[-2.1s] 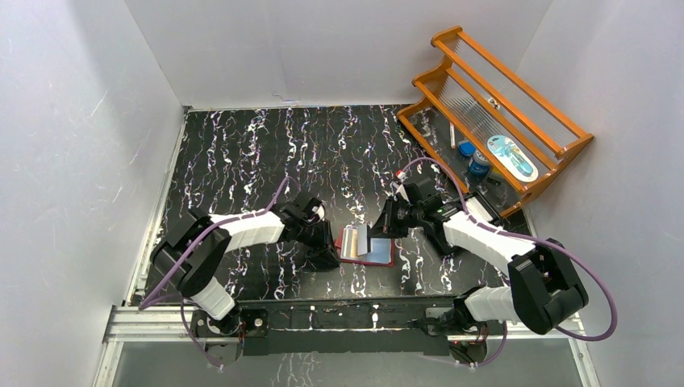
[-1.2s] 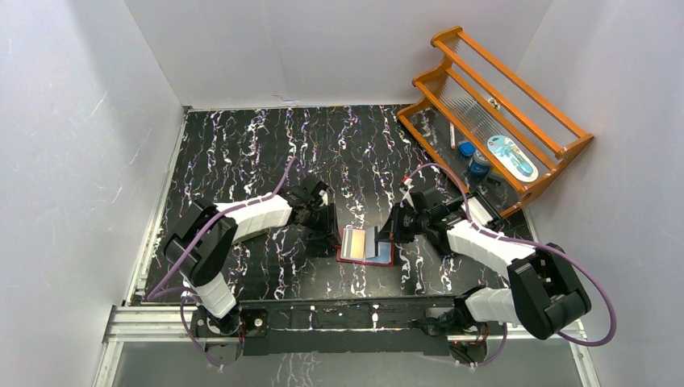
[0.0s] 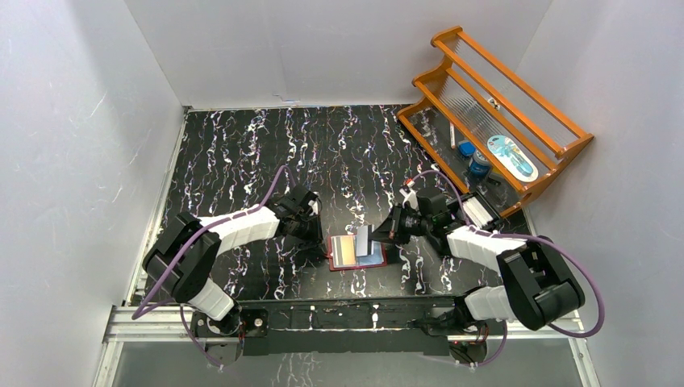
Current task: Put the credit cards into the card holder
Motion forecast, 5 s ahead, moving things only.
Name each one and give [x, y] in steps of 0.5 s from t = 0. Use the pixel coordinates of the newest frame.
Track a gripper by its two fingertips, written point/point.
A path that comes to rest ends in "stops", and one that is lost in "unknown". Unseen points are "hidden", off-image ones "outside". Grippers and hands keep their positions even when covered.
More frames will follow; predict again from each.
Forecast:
white card with black stripe: [363, 241] [363, 243] [362, 245] [361, 248] [358, 251] [353, 252] [347, 252] stops
robot's right gripper: [370, 236]/[370, 236] [369, 240]/[369, 240] [368, 242]/[368, 242] [364, 244]/[364, 244] [363, 247]/[363, 247] [354, 248]/[354, 248] [356, 243]/[363, 246] [353, 246]/[360, 248] [346, 249]/[353, 250] [348, 244]/[356, 246] [368, 210]/[381, 210]

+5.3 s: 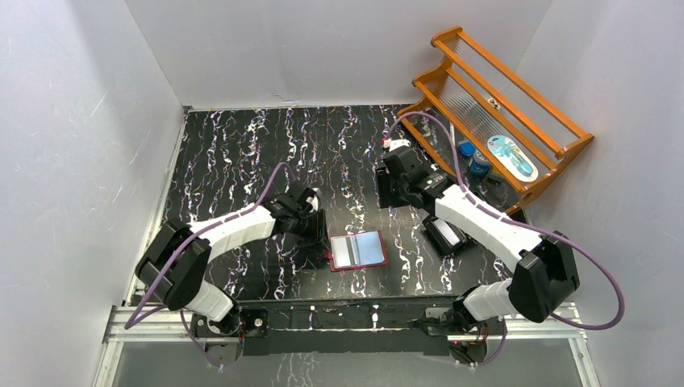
black card: hidden hidden hidden hidden hidden hidden hidden hidden [432, 183] [413, 180] [431, 176]
robot's left gripper: [322, 250]/[330, 249] [320, 239]/[330, 239] [317, 240]/[328, 241] [317, 241]/[327, 242] [317, 240]/[327, 242] [317, 240]/[327, 242] [317, 240]/[328, 241] [317, 240]/[328, 241] [318, 240]/[329, 241] [325, 226]/[338, 228] [332, 221]/[345, 220]
robot's right gripper: [381, 200]/[394, 198] [438, 194]/[451, 188] [464, 207]/[476, 200] [466, 211]/[478, 204] [469, 215]/[480, 207] [472, 213]/[478, 208] [474, 212]/[477, 209] [475, 209]/[476, 208] [473, 198]/[473, 198] [432, 180]/[432, 180] [418, 177]/[418, 177]

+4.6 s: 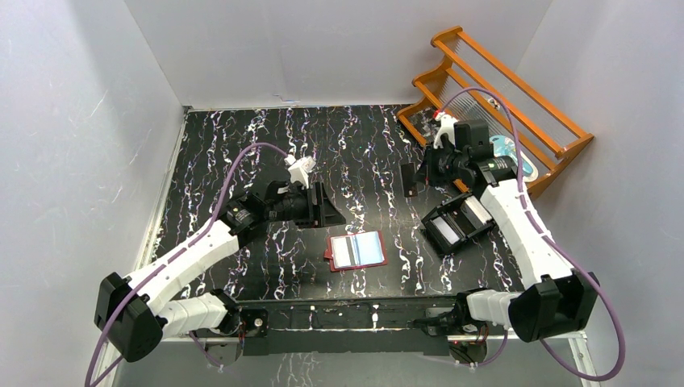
robot's left gripper: [332, 220]/[345, 219] [326, 227]/[341, 227] [323, 227]/[339, 228] stops
robot's right gripper: [415, 178]/[415, 178] [460, 187]/[460, 187] [467, 209]/[467, 209] [469, 204]/[470, 204] [467, 211]/[477, 203] [470, 211]/[480, 203] [471, 210]/[479, 204] [472, 210]/[476, 207] stops

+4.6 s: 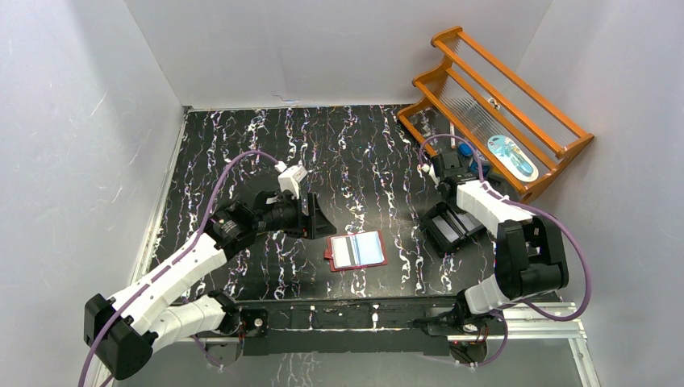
silver printed card: hidden hidden [454, 175] [436, 180] [400, 188] [366, 197] [366, 200] [365, 203] stops
silver printed card: hidden hidden [454, 175] [436, 180] [400, 188] [366, 197] [366, 200] [365, 203] stops
robot's left gripper: [319, 227]/[336, 229] [319, 228]/[336, 230] [319, 229]/[336, 230] [322, 222]/[337, 219] [337, 207]/[349, 203] [355, 199]/[358, 197] [358, 200]/[358, 200] [356, 204]/[357, 204] stops
robot's right gripper: [473, 207]/[475, 205] [472, 206]/[472, 206] [469, 181]/[469, 181] [405, 172]/[405, 172] [380, 179]/[380, 179] [373, 191]/[373, 191] [373, 195]/[373, 196] [370, 200]/[370, 200] [377, 202]/[377, 203] [375, 202]/[376, 203] [361, 206]/[361, 206]

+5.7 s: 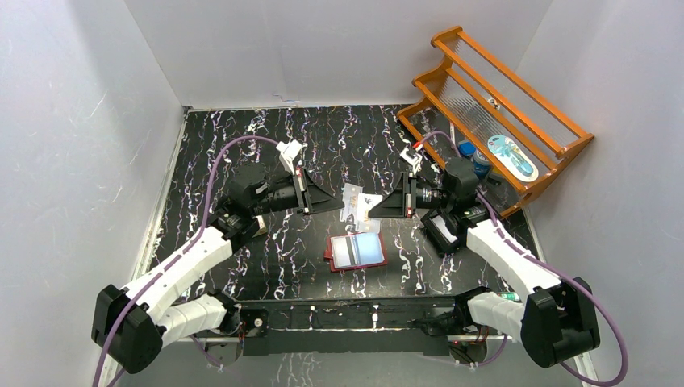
silver printed card: [351, 203] [350, 214] [351, 230] [350, 240] [347, 247] [346, 249] [348, 249] [349, 247] stops
silver printed card: [369, 213] [376, 216] [387, 230] [391, 240] [387, 249] [388, 250] [393, 246] stops
robot's left gripper: [344, 202]/[345, 202] [338, 211]/[338, 210] [343, 234]/[344, 233] [343, 239]/[344, 239] [340, 245]/[341, 244] [340, 247]/[341, 247] [344, 248]/[345, 248] [334, 250]/[335, 249] [346, 237]/[347, 237] [346, 240]/[346, 240] [347, 244]/[348, 243]
robot's right gripper: [368, 212]/[368, 212] [374, 209]/[374, 209] [390, 228]/[390, 228] [391, 239]/[391, 239] [386, 252]/[386, 252] [386, 253]/[386, 253] [391, 247]/[391, 247] [390, 236]/[390, 236] [384, 246]/[384, 246] [391, 229]/[391, 229] [392, 236]/[392, 236]

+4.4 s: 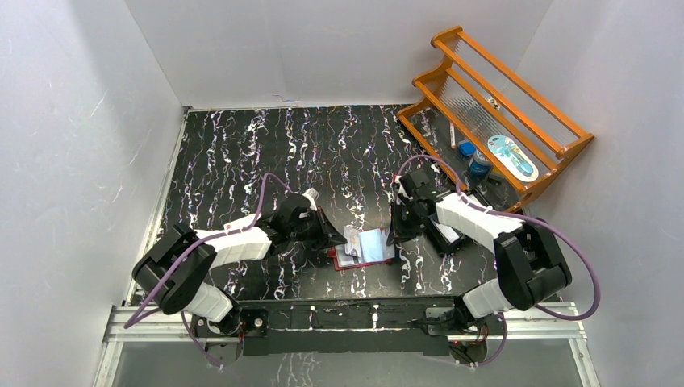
silver printed card: [353, 241] [353, 245] [354, 249] [351, 247] [352, 248] [356, 250] [360, 250] stops
robot's left gripper: [346, 240]/[346, 239] [346, 242]/[347, 241] [347, 252]/[348, 251] [344, 246]/[345, 246] [347, 247]/[348, 247] [348, 251]/[349, 251] [356, 250]/[357, 250] [355, 250]/[359, 248] [337, 242]/[350, 238] [317, 239]/[327, 235] [322, 244]/[329, 241]

